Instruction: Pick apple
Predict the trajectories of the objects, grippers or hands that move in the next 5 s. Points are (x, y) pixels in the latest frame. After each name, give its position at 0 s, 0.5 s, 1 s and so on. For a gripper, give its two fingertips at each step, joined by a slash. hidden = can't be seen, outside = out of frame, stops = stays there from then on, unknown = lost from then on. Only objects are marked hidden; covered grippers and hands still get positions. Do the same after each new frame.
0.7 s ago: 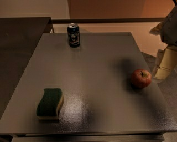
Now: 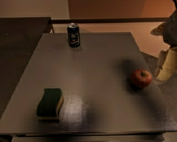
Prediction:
red apple: (141, 79) (141, 79) (141, 79) (141, 79) (141, 79) (141, 79) (141, 79) (141, 78) (141, 78) (141, 77) (138, 71)
robot gripper: (156, 83)/(151, 33) (157, 88)/(150, 39) (158, 93)/(148, 45) (153, 93)/(145, 46) (152, 93)/(144, 48) (152, 93)/(144, 50) (149, 92)/(142, 55) (144, 89)/(140, 61) (140, 86)/(137, 68) (140, 84)/(137, 66) (136, 79)/(134, 60)

